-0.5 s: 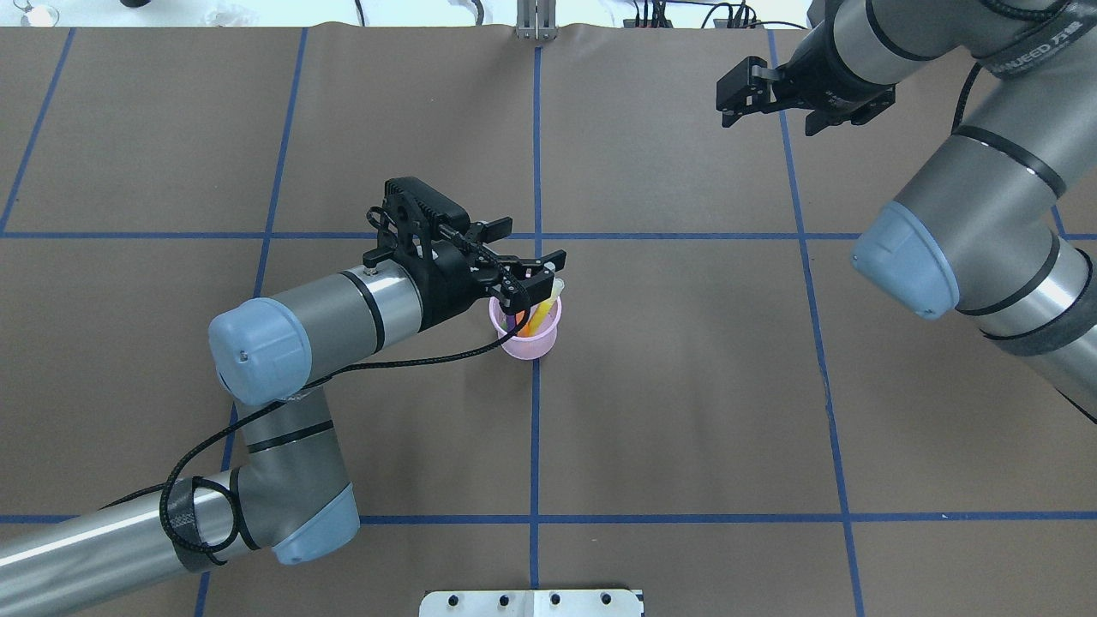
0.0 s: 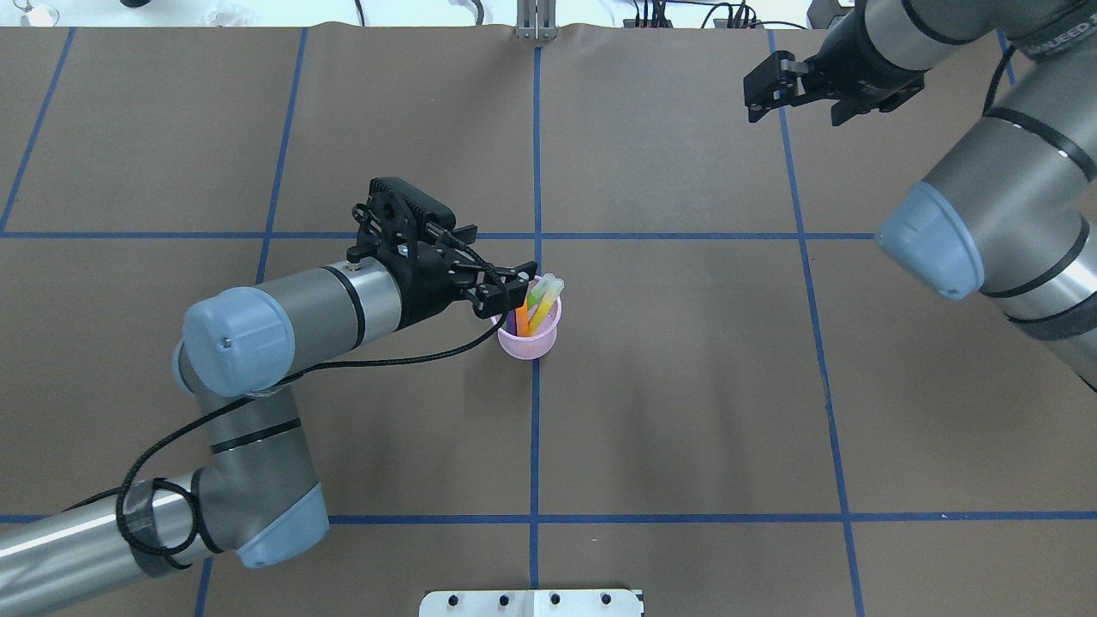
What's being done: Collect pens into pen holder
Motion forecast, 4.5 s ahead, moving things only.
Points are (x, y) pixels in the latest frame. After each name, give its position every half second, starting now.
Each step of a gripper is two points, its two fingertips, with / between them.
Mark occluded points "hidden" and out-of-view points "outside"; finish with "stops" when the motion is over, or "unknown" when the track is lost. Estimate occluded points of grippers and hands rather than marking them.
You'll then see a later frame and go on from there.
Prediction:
robot's left gripper: (455, 233)/(512, 267) (299, 218)/(362, 256) (65, 181)/(122, 228) outside outside outside outside outside stops
robot's right gripper: (768, 114)/(843, 116) (904, 129)/(978, 118) outside outside outside outside outside stops

